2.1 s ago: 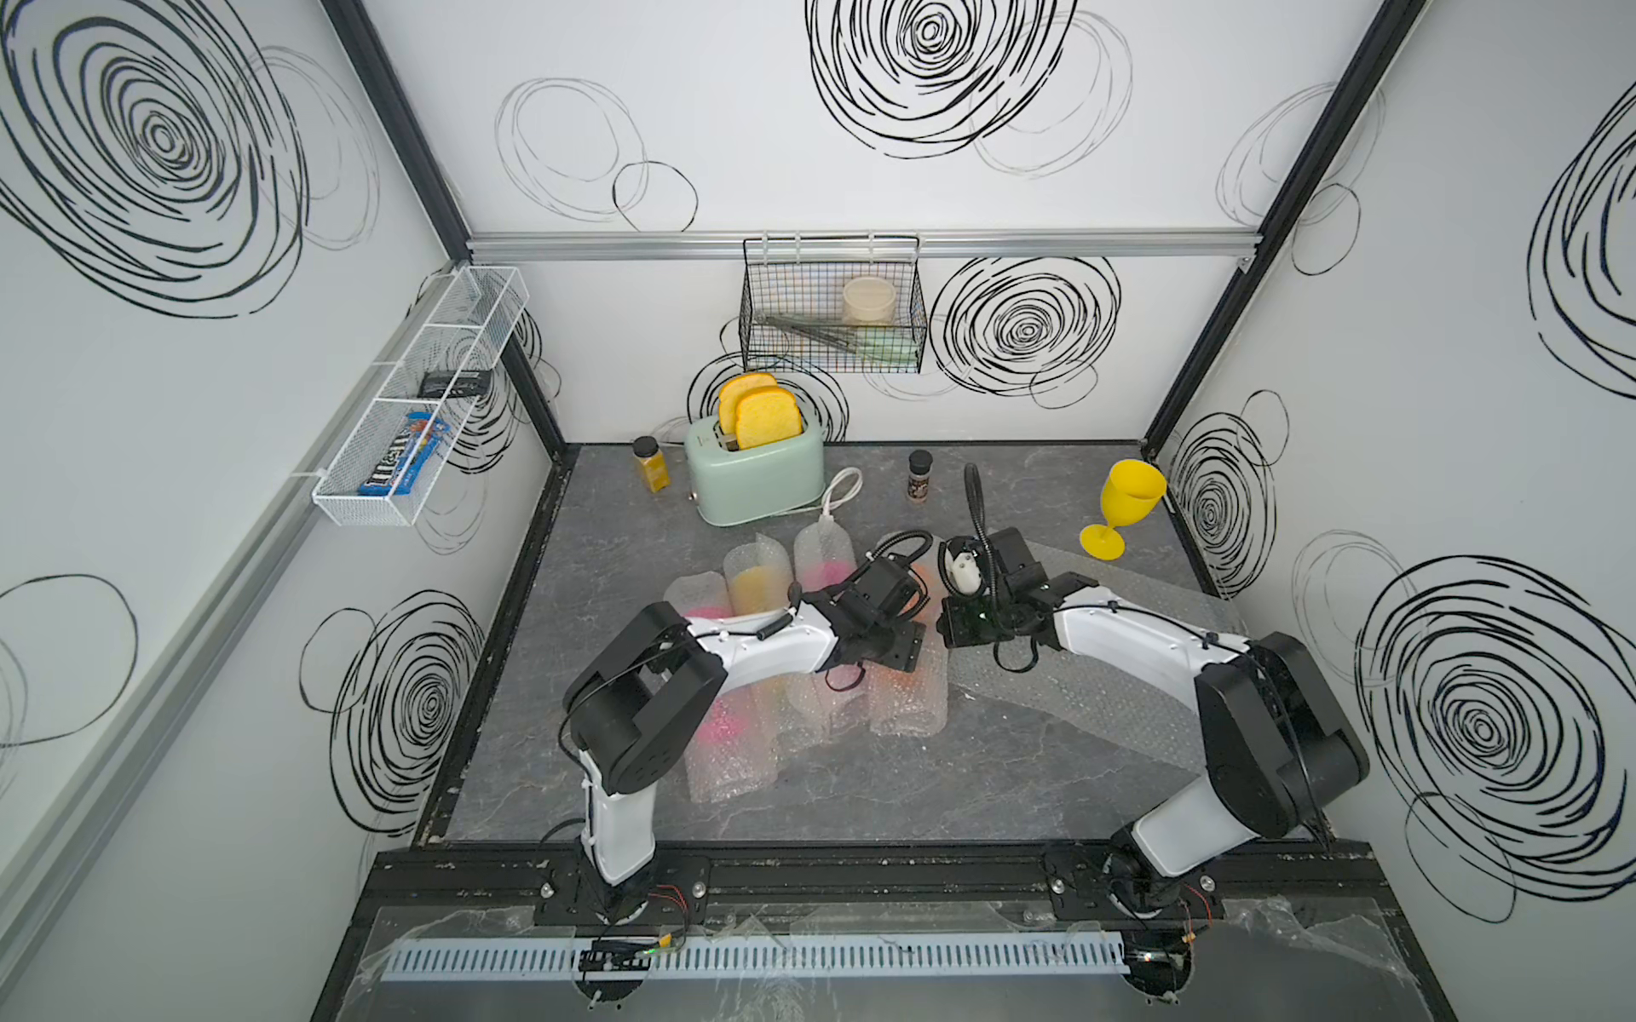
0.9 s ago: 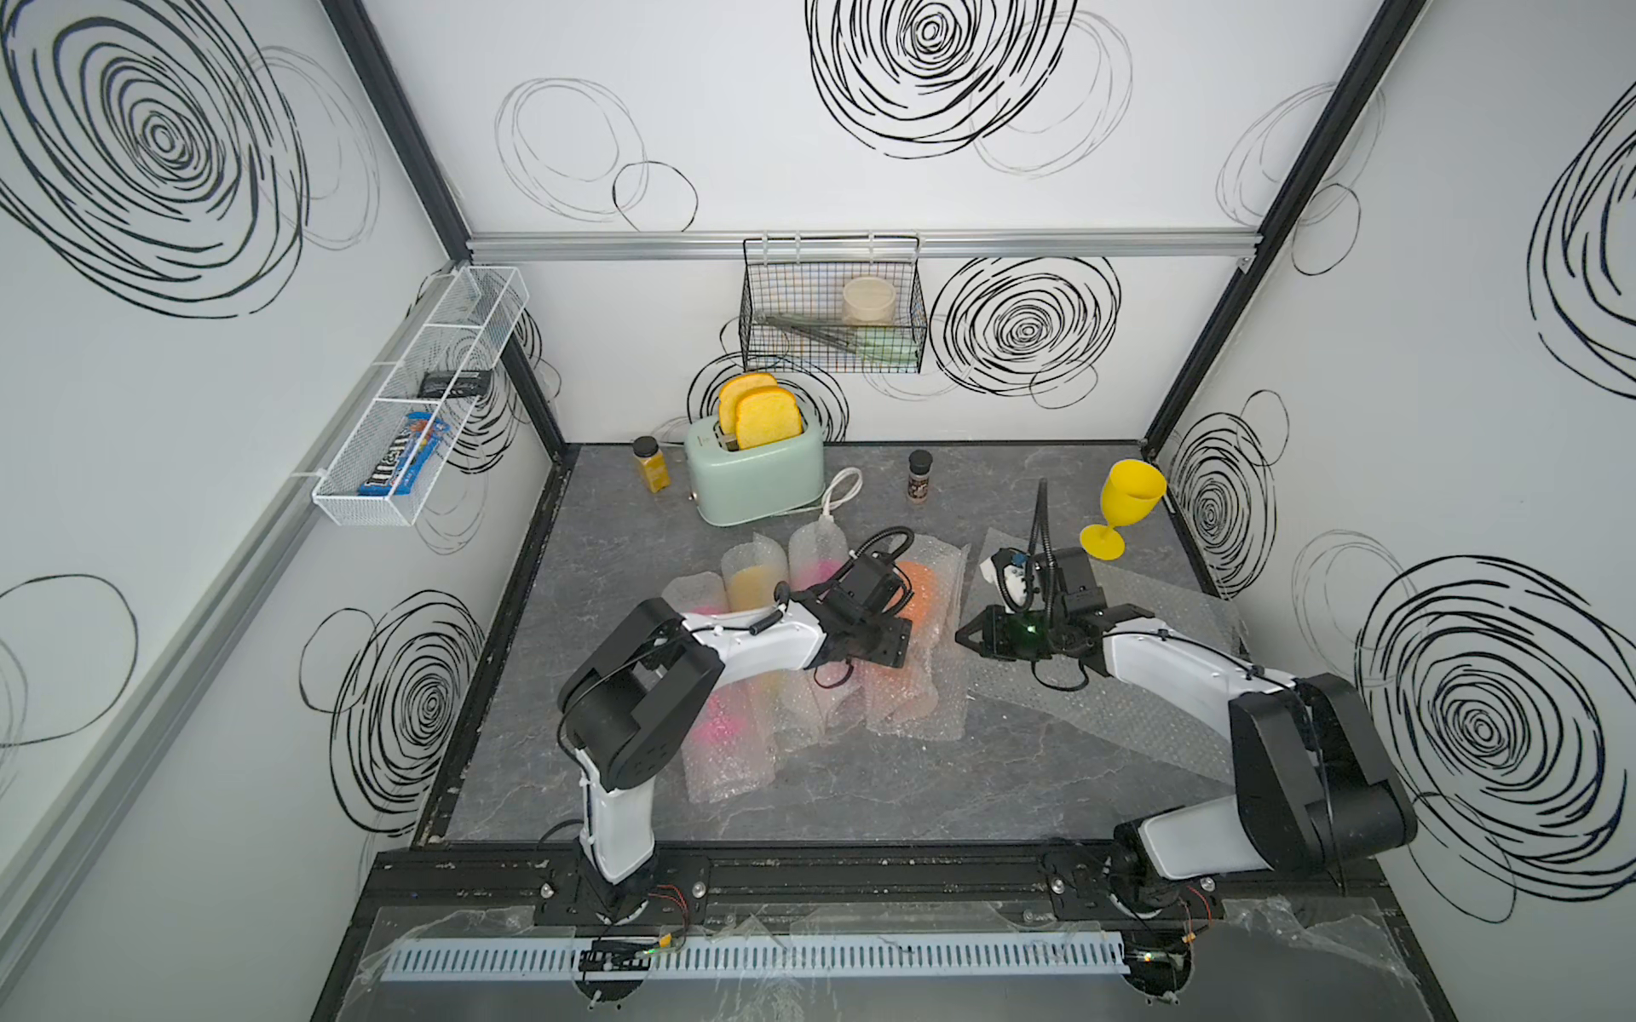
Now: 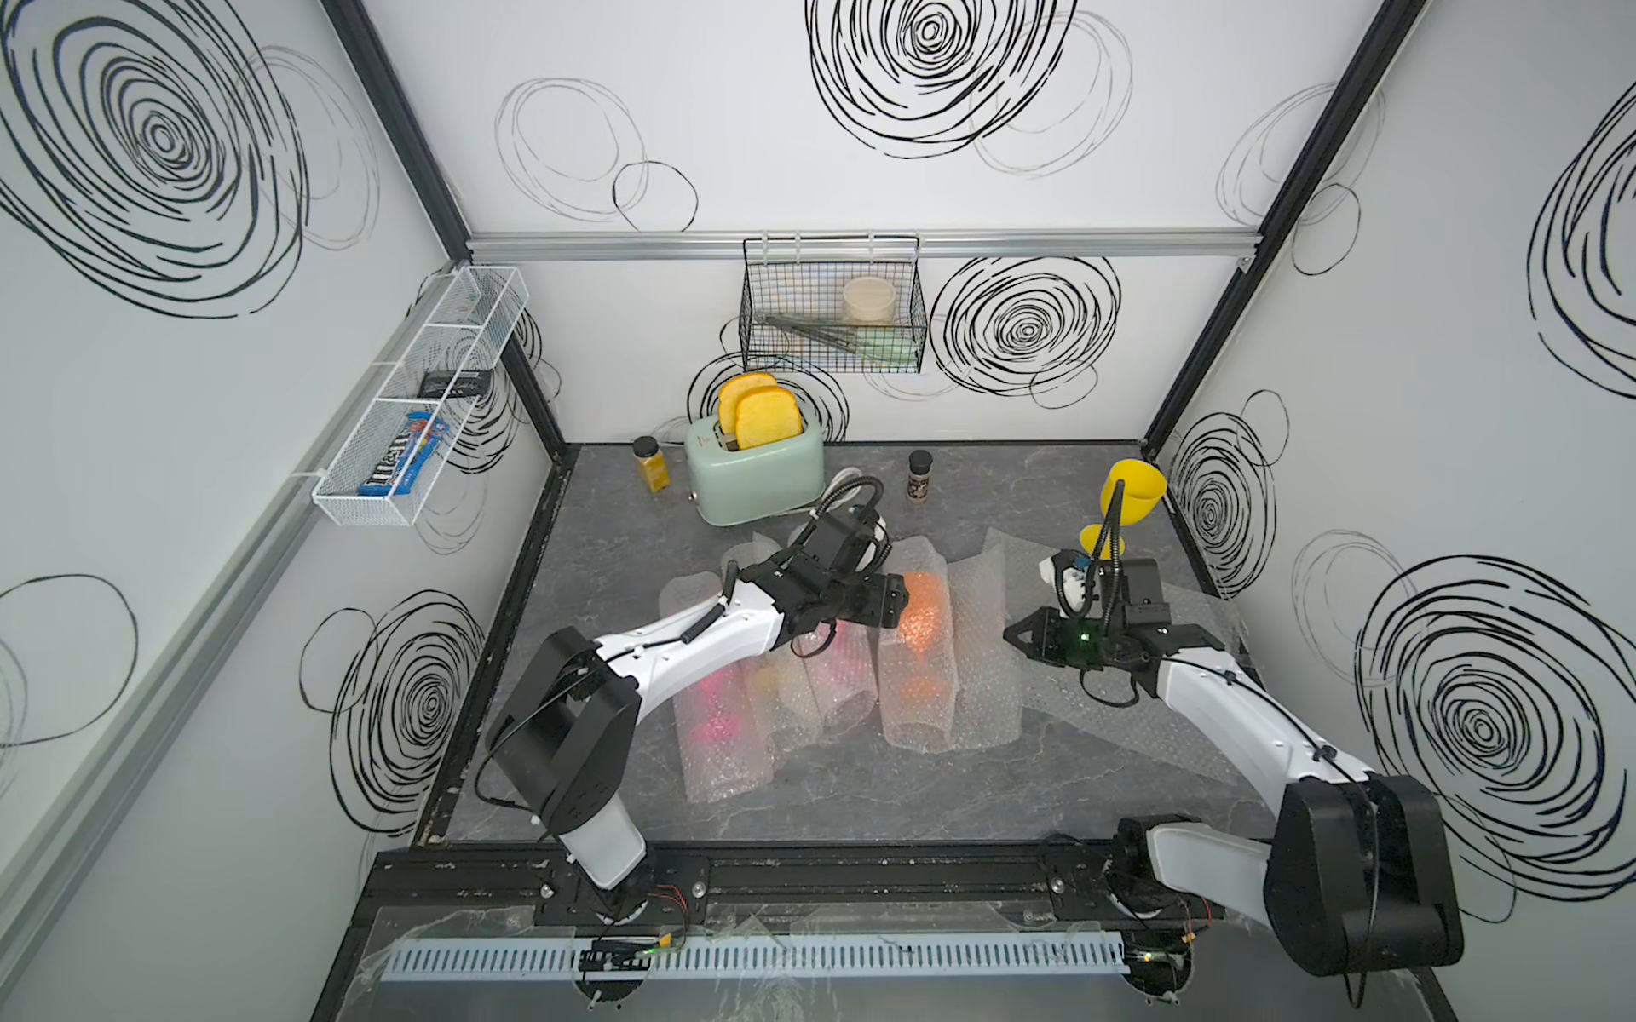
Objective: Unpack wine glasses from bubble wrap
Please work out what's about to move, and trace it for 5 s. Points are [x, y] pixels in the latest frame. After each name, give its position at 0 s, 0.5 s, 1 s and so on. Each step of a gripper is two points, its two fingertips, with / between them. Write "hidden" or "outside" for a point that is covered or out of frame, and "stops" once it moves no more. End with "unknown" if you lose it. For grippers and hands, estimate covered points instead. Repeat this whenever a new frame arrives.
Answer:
orange wine glass: [918, 644] [948, 644] [965, 646] [969, 646] [969, 646] [969, 646] [969, 646] [971, 649] [974, 654] [981, 659] [983, 663]
clear bubble wrap sheet: [948, 646] [1001, 656] [1026, 669] [1028, 674] [1028, 675] [1027, 675] [1026, 675] stops
left gripper: [900, 621]/[907, 595] [918, 635]/[926, 609] [925, 641]/[932, 615] [921, 643]/[929, 618] [916, 638]/[922, 614] [932, 662]/[938, 639] [955, 697]/[962, 674] [976, 723]/[979, 702] [993, 742]/[989, 724] [994, 733]/[989, 717] [979, 712]/[977, 697]
right gripper: [1002, 631]/[1005, 639] [1097, 629]/[1099, 637] [1126, 630]/[1130, 644] [1081, 609]/[1090, 634] [992, 632]/[1002, 654] [953, 611]/[965, 630] [936, 569]/[950, 587] [930, 560]/[948, 577] [935, 581]/[956, 597] [943, 587]/[965, 604] [955, 599]/[979, 617]

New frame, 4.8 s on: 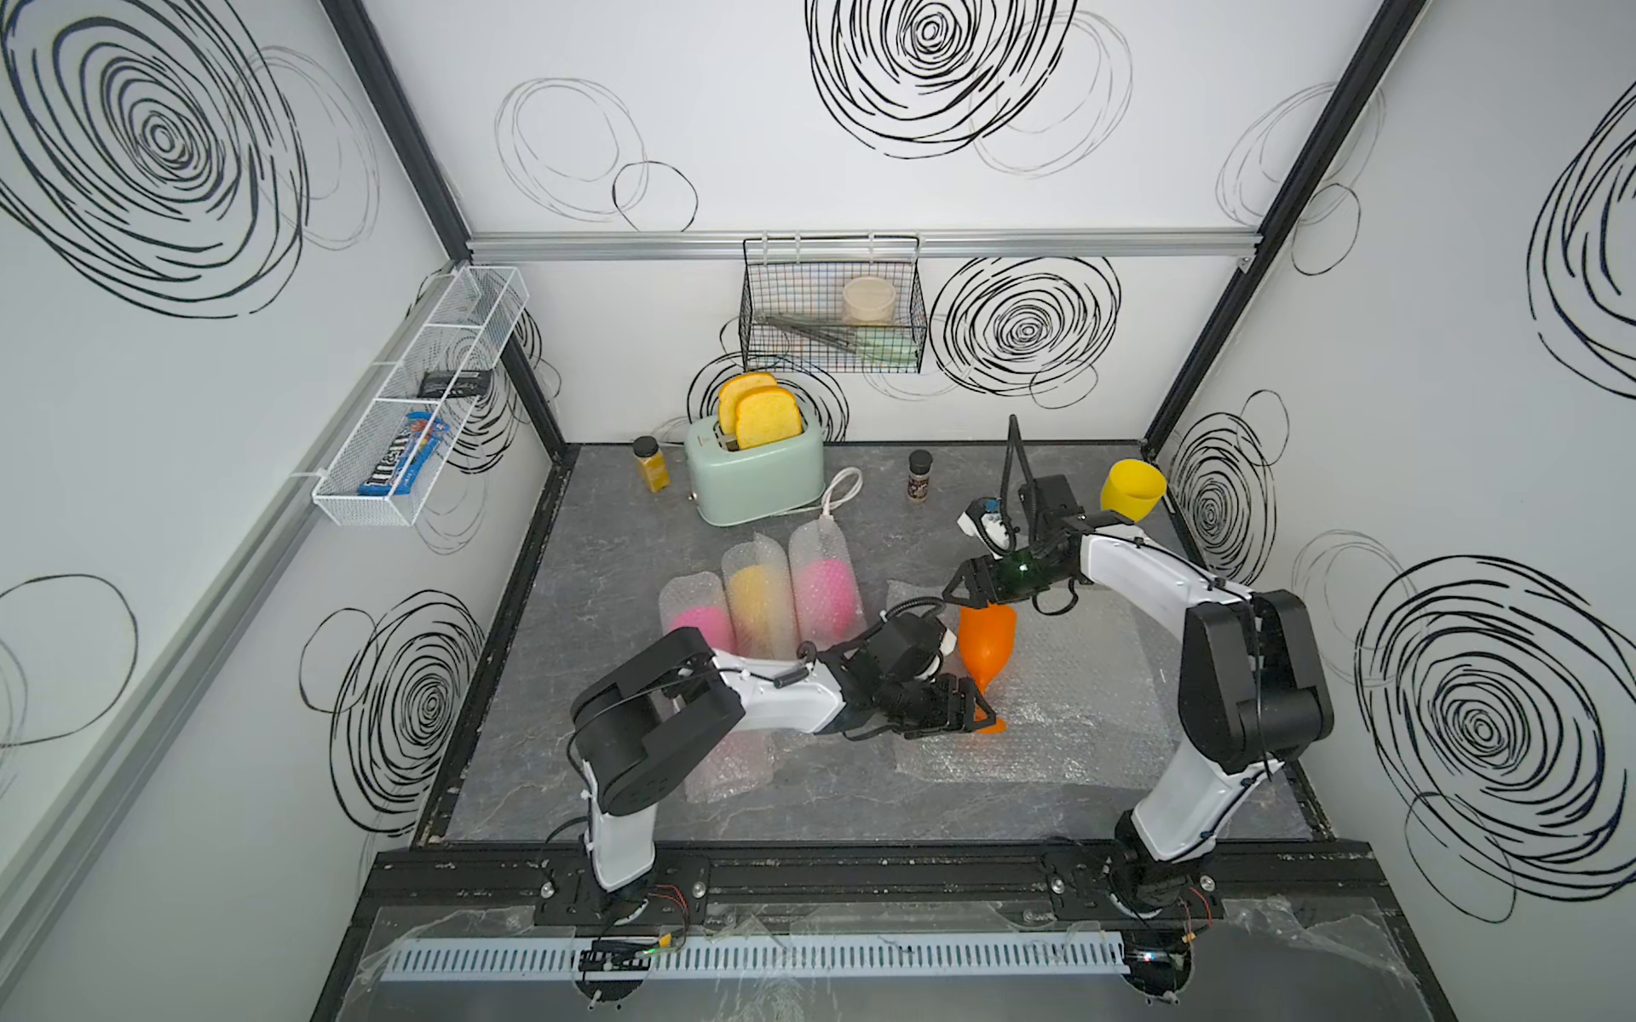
orange wine glass: [987, 662] [976, 666] [975, 678] [976, 692] [977, 698] [977, 698] [977, 698] [986, 682] [1002, 638] [1017, 521] [993, 465]
left gripper: [994, 726]/[989, 710] [947, 685]/[951, 670] [939, 672]/[947, 653] [940, 665]/[952, 643] [941, 662]/[953, 639] [941, 662]/[953, 639] [941, 662]/[953, 639] [941, 660]/[953, 639] [930, 644]/[943, 623] [872, 618]/[891, 593] [840, 619]/[859, 592]
right gripper: [948, 590]/[971, 608] [970, 618]/[993, 634] [988, 632]/[1015, 652] [1005, 642]/[1037, 668] [1020, 659]/[1053, 687] [1015, 682]/[1048, 715] [999, 685]/[1035, 731] [1003, 664]/[1037, 707] [1010, 619]/[1045, 658] [1008, 503]/[1026, 533] [974, 451]/[993, 471]

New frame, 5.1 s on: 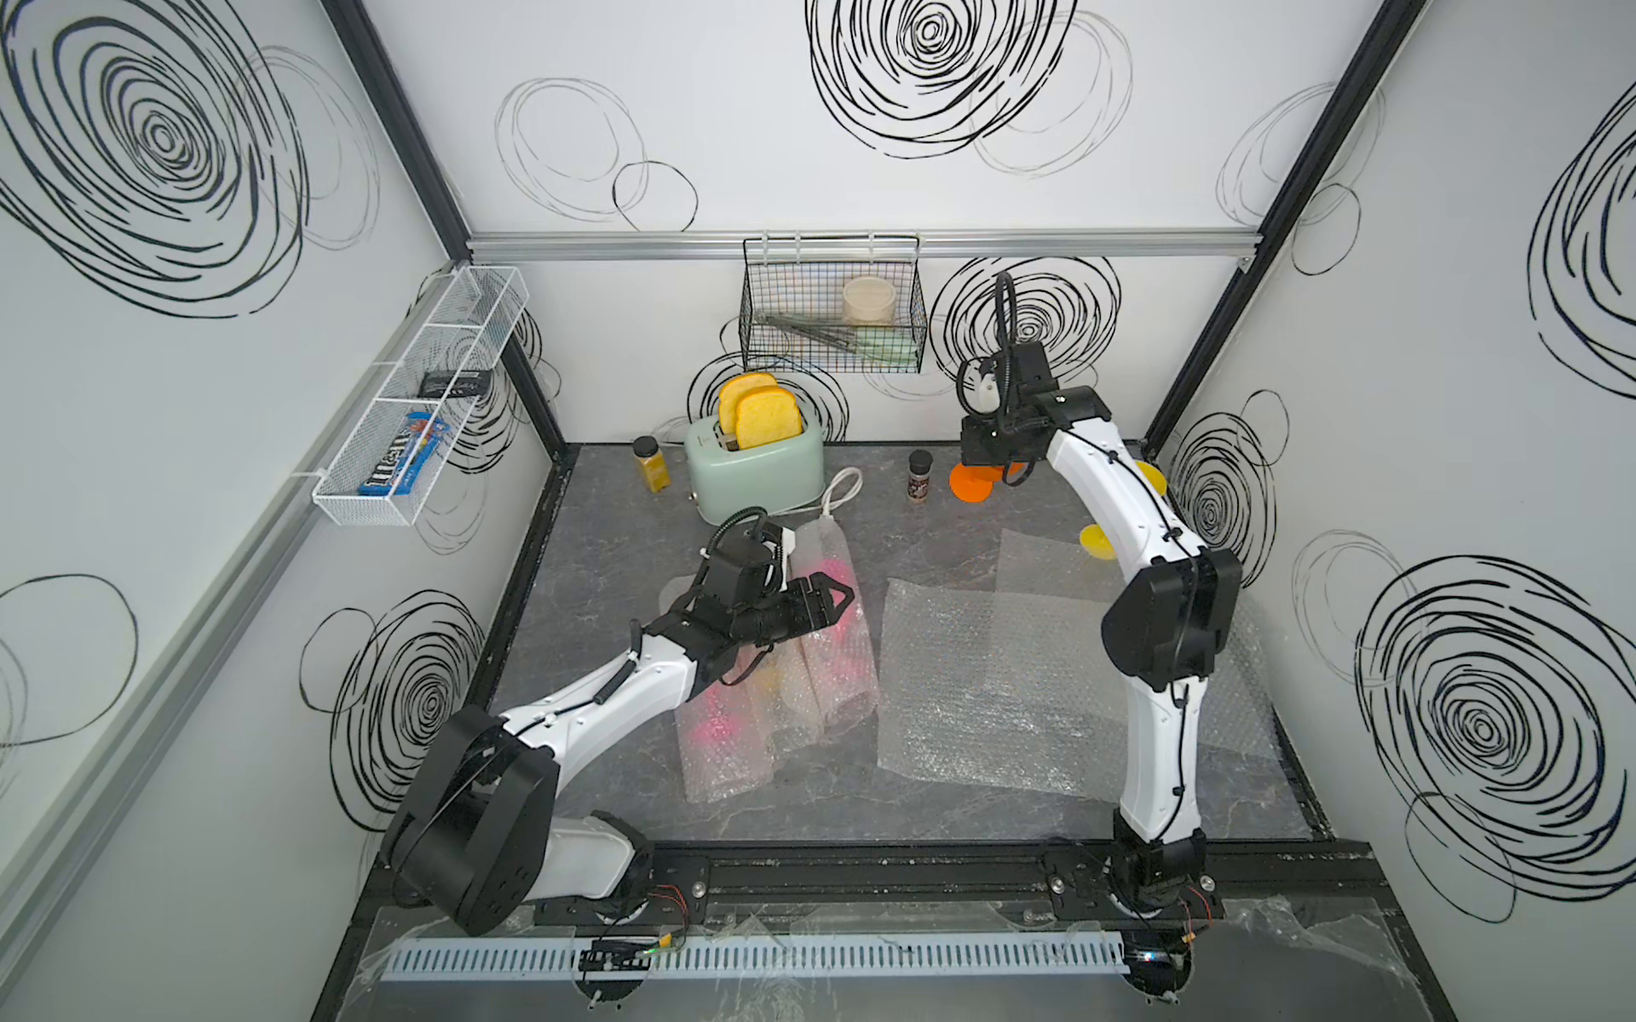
pink wine glass in bubble wrap: [833, 623] [833, 623] [833, 623] [833, 623] [833, 623] [833, 623] [833, 623] [833, 623] [831, 621] [846, 638] [884, 664]
left gripper: [836, 621]/[854, 593] [831, 626]/[849, 600] [830, 628]/[848, 601] [829, 630]/[847, 602] [825, 632]/[842, 604] [816, 635]/[832, 605] [836, 659]/[849, 634] [833, 664]/[843, 639] [800, 636]/[815, 611] stops
right gripper: [966, 445]/[987, 462] [964, 457]/[987, 475] [967, 450]/[991, 466] [970, 444]/[995, 458] [954, 472]/[980, 487] [910, 555]/[937, 576] [872, 639]/[902, 659] [846, 667]/[879, 685] [851, 669]/[877, 687] [869, 667]/[889, 685] [925, 726]/[946, 743]

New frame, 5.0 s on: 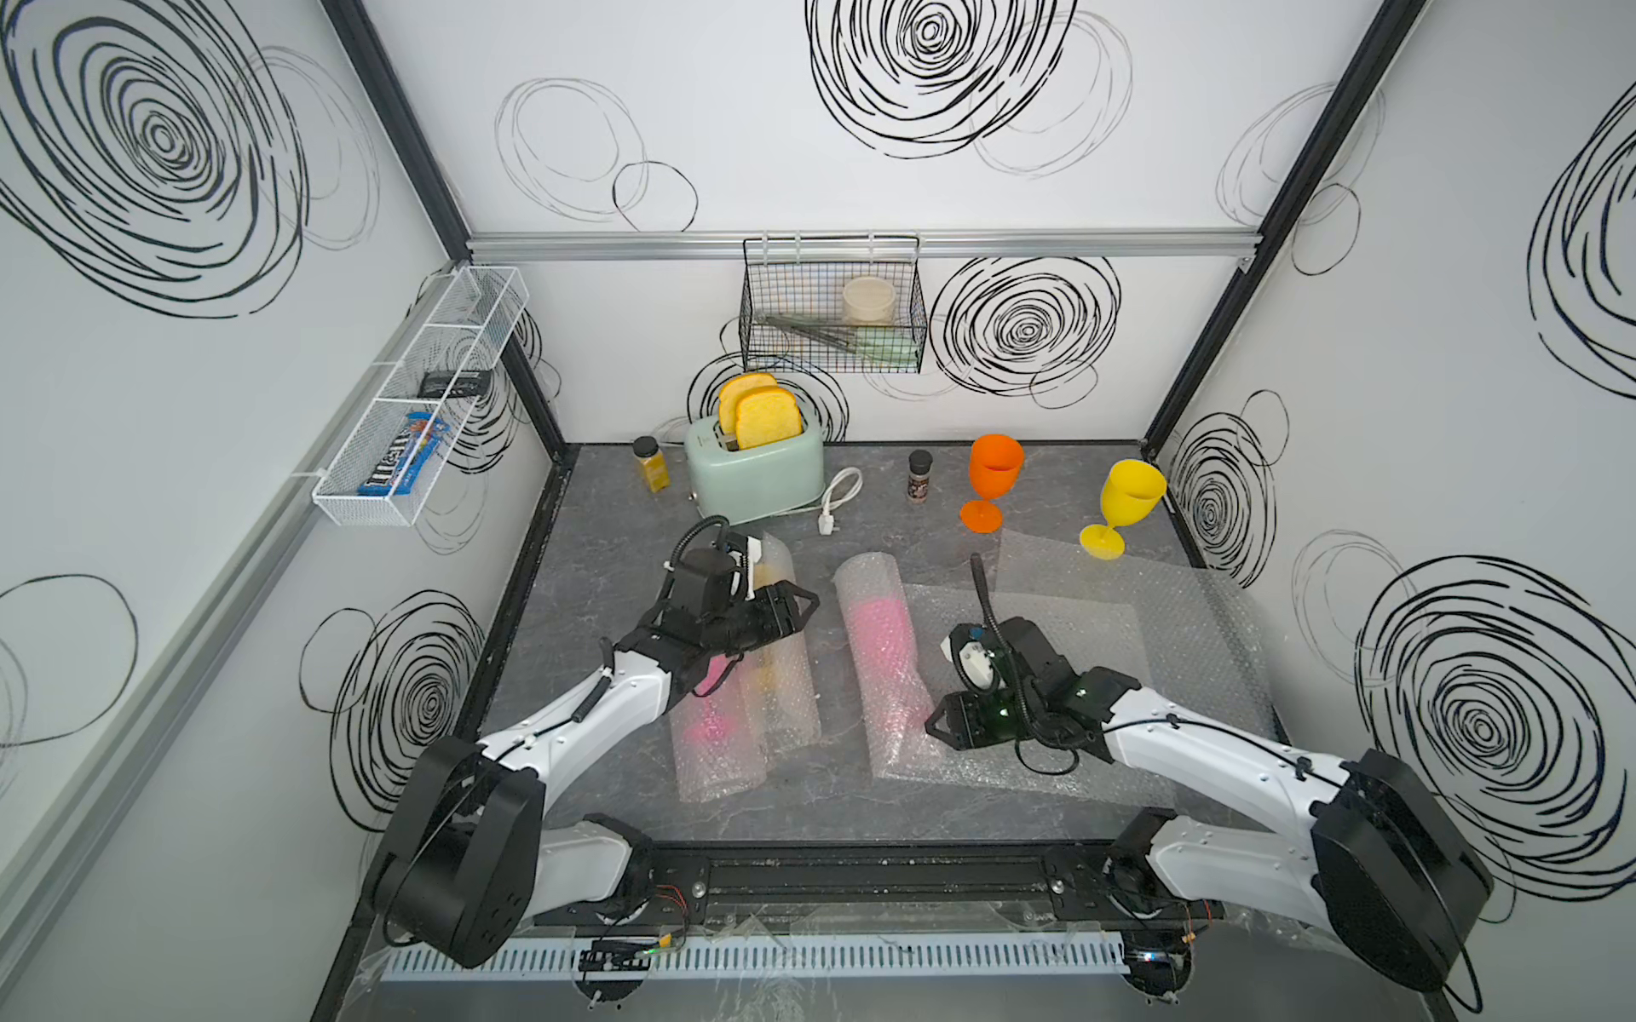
pink wine glass in bubble wrap: [884, 664] [864, 669] [871, 668] [904, 661] [924, 655] [943, 649] [946, 649] [953, 649] [951, 649] [961, 649] [971, 649]
left gripper: [803, 626]/[818, 600] [813, 632]/[831, 604] [813, 634]/[831, 609] [826, 638]/[841, 613] [877, 645]/[895, 622] [928, 652]/[948, 631] [923, 639]/[943, 618] [907, 641]/[928, 618] [925, 669]/[943, 652] stops
right gripper: [925, 726]/[946, 744] [901, 682]/[927, 709] [859, 678]/[883, 703] [914, 668]/[933, 691] [935, 661]/[956, 687] [956, 654]/[979, 682] [951, 657]/[974, 685] [966, 657]/[987, 680] [946, 654]/[966, 682] [955, 657]/[970, 686] [964, 659]/[974, 690]

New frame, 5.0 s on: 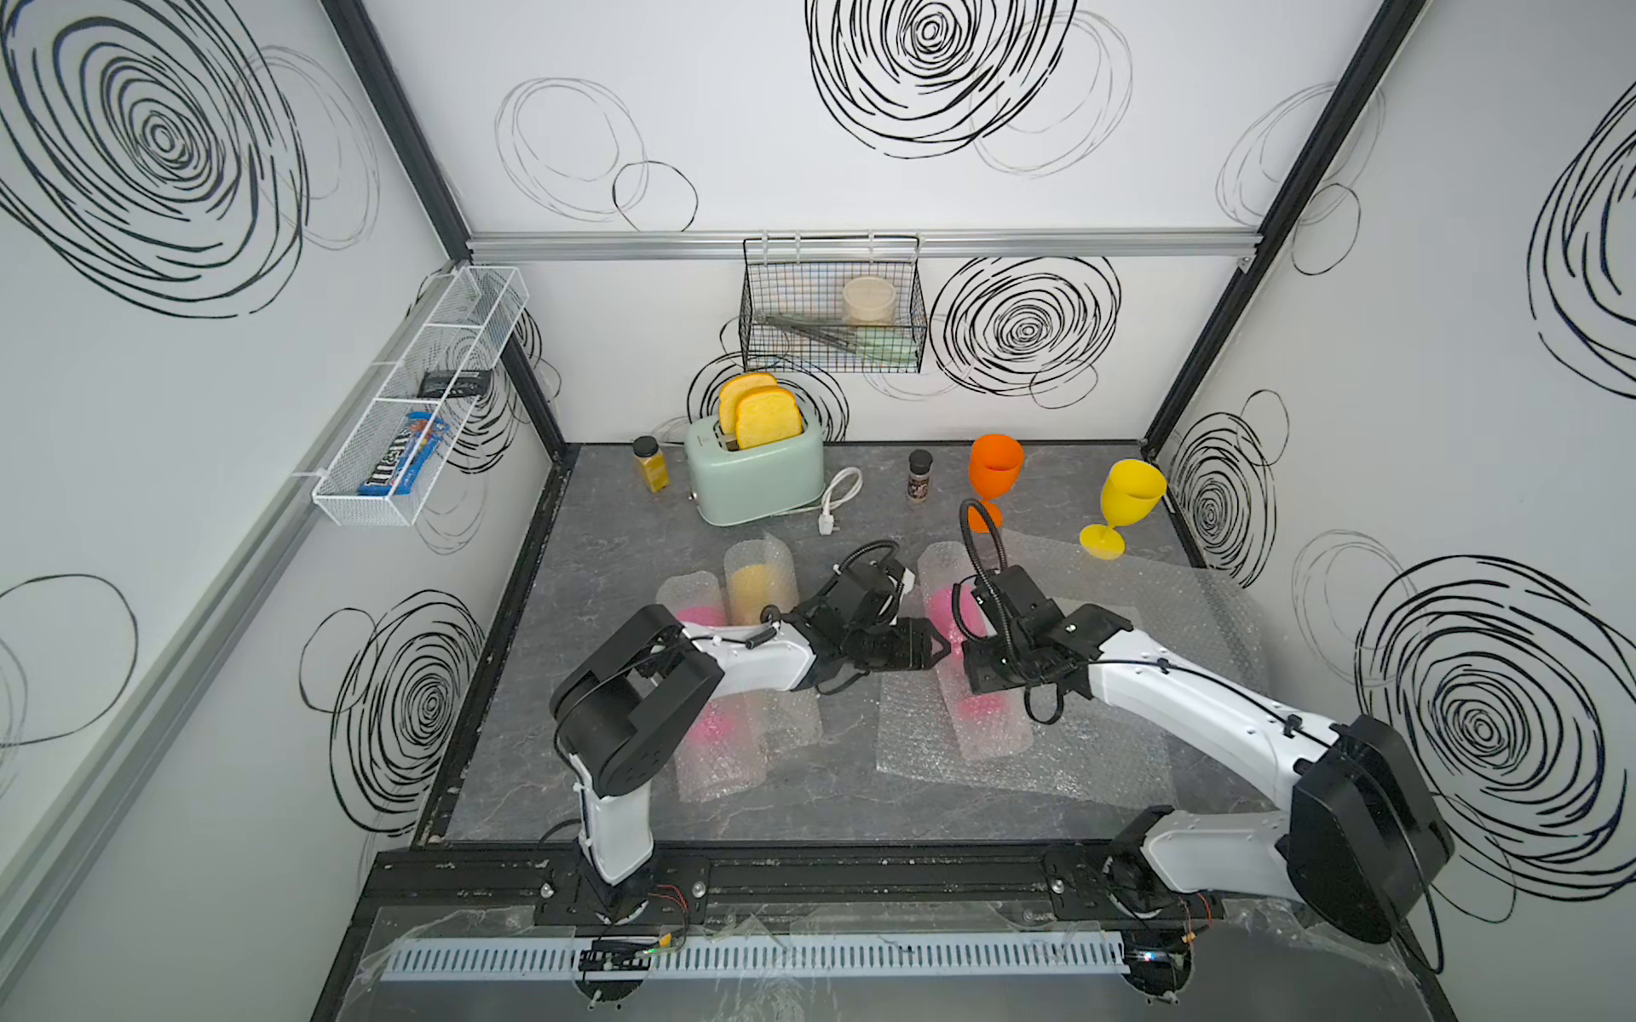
right gripper: [964, 659]/[974, 690] [966, 659]/[978, 686] [966, 657]/[977, 685] [968, 653]/[978, 681] [967, 650]/[977, 678] [971, 651]/[979, 676] [975, 655]/[986, 678] [982, 651]/[995, 674] [992, 652]/[1007, 672] [979, 654]/[992, 678] [961, 644]/[971, 672]

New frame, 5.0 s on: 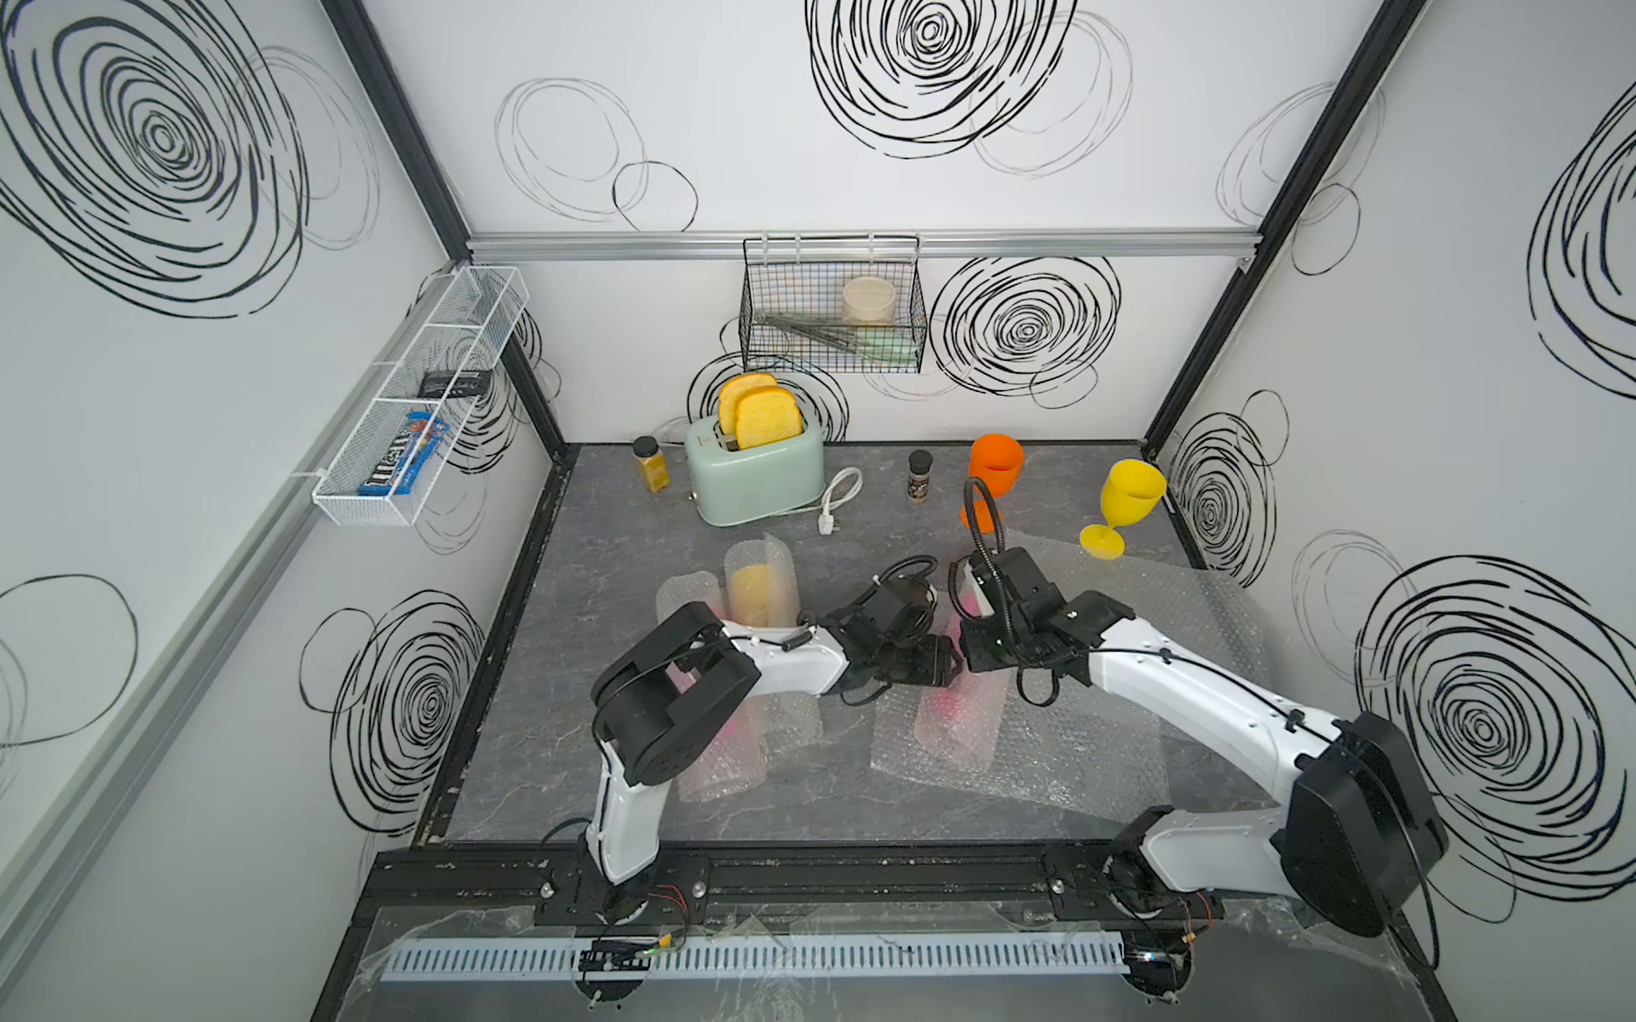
right gripper: [961, 644]/[971, 672] [959, 652]/[969, 680] [991, 654]/[997, 680] [997, 654]/[1002, 680] [990, 650]/[999, 676] [972, 638]/[991, 668] [967, 638]/[984, 667] [974, 642]/[985, 667] stops

